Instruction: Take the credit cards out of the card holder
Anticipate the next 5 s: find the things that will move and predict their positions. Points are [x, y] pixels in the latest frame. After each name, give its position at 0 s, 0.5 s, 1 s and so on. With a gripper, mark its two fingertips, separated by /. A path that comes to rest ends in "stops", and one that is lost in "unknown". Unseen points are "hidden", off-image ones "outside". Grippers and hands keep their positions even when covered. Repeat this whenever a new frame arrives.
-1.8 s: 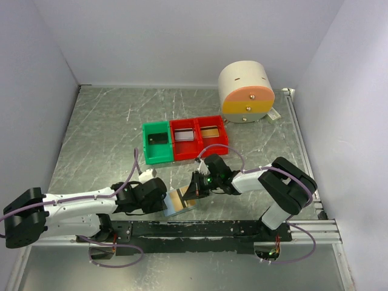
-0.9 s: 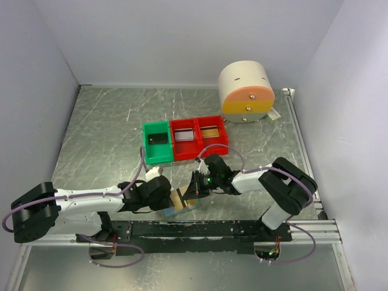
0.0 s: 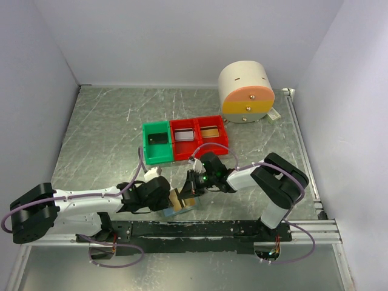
gold card with black stripe: [178, 199] [179, 198] [179, 199] [190, 170] [202, 147] [214, 125] [207, 131] hidden hidden hidden [210, 132]
robot's left gripper: [169, 205]/[172, 205] [169, 205]/[172, 205] [169, 206]/[171, 205] [164, 205]/[168, 204] [153, 187]/[168, 184] [129, 168]/[146, 163] [126, 166]/[143, 162] stops
robot's right gripper: [178, 198]/[179, 198] [180, 197]/[181, 197] [180, 198]/[181, 198] [195, 169]/[196, 169] [200, 149]/[201, 149] [217, 126]/[217, 126] [214, 130]/[215, 129] [211, 126]/[212, 126] [209, 129]/[210, 127] [209, 135]/[210, 127] [207, 126]/[211, 116]

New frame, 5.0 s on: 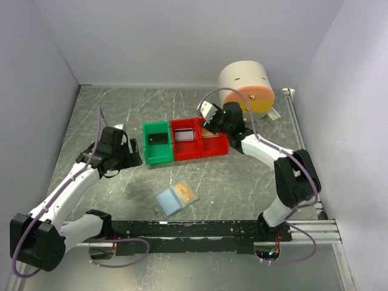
robot's left gripper: [125, 165]/[141, 162] [129, 163]/[146, 160] [161, 178]/[173, 175] [179, 192]/[187, 189] [176, 200]/[181, 198] [177, 199]/[180, 197] [179, 198]/[182, 196] [177, 197]/[177, 197] [175, 199]/[175, 199] stops
robot's right gripper: [206, 122]/[212, 113] [192, 148]/[205, 148] [189, 169]/[196, 169] [187, 186]/[191, 186] [187, 191]/[191, 191] [188, 191]/[191, 191] [188, 191]/[190, 191] [187, 191]/[189, 191] [187, 191]/[189, 191] [181, 194]/[184, 194] [181, 194]/[184, 194]

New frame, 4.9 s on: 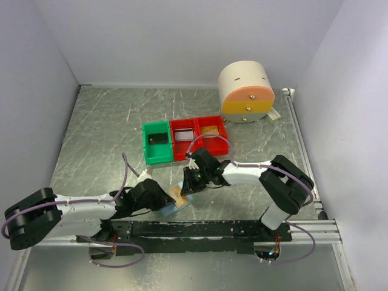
gold credit card: [178, 196] [175, 197] [174, 198] [174, 198] [173, 198] [173, 199] [174, 198] [173, 198] [166, 198] [167, 190] [171, 174]
robot's left gripper: [174, 201]/[174, 200] [170, 201]/[170, 201] [169, 202]/[169, 202] [170, 202]/[170, 202] [167, 203]/[167, 203] [170, 202]/[173, 199] [170, 200]/[172, 198] [171, 198]/[171, 198] [164, 200]/[164, 200] [165, 191]/[165, 191] [167, 170]/[167, 170]
robot's right gripper: [181, 194]/[184, 194] [181, 194]/[183, 194] [181, 194]/[183, 193] [174, 190]/[177, 190] [177, 192]/[180, 192] [177, 193]/[179, 193] [176, 194]/[179, 194] [177, 193]/[180, 193] [183, 184]/[187, 183] [188, 168]/[201, 168] [188, 157]/[200, 157]

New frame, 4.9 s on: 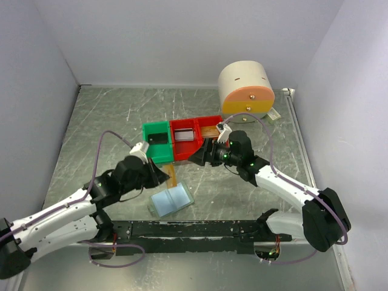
gold credit card: [171, 176] [174, 164] [176, 159] [180, 156] [198, 141] [214, 127] [209, 130] hidden hidden hidden hidden
robot's left gripper: [168, 176]/[168, 176] [172, 162]/[172, 162] [173, 160]/[173, 160] [174, 159]/[174, 159] [157, 154]/[168, 155] [146, 165]/[159, 162] [146, 167]/[160, 164] [146, 167]/[161, 164] [146, 165]/[161, 162] [146, 165]/[161, 162] [150, 174]/[163, 170]
robot's right gripper: [189, 158]/[201, 158] [181, 157]/[185, 157] [180, 157]/[180, 156] [179, 158]/[179, 158] [194, 137]/[195, 137] [220, 129]/[221, 128] [215, 131]/[216, 130] [210, 128]/[210, 127] [209, 130]/[210, 127] [207, 133]/[209, 126] [204, 129]/[210, 121]

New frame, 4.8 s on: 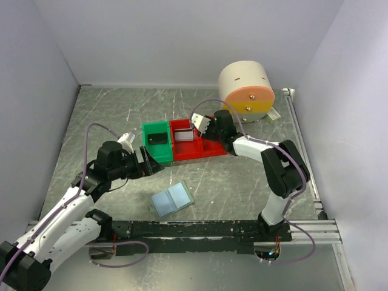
robot's left gripper: [149, 170]/[162, 167] [156, 189]/[168, 185] [159, 203]/[174, 198] [158, 205]/[173, 200] [158, 207]/[170, 204] [159, 207]/[169, 204] [159, 208]/[168, 204] [160, 207]/[167, 205] [160, 207]/[170, 203] [166, 203]/[173, 199] [164, 201]/[169, 199]
robot's right gripper: [207, 132]/[210, 124] [187, 140]/[193, 137] [183, 183]/[188, 182] [183, 194]/[187, 194] [185, 195]/[189, 195] [187, 193]/[192, 193] [186, 194]/[191, 194] [182, 194]/[183, 194] stops

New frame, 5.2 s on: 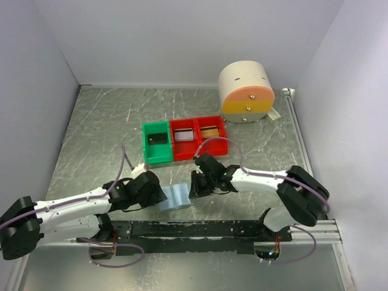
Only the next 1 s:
robot's left gripper: [156, 201]/[166, 197] [149, 188]/[167, 183] [123, 157]/[143, 151]
robot's right gripper: [189, 197]/[192, 197] [189, 176]/[199, 174] [236, 125]/[258, 131]

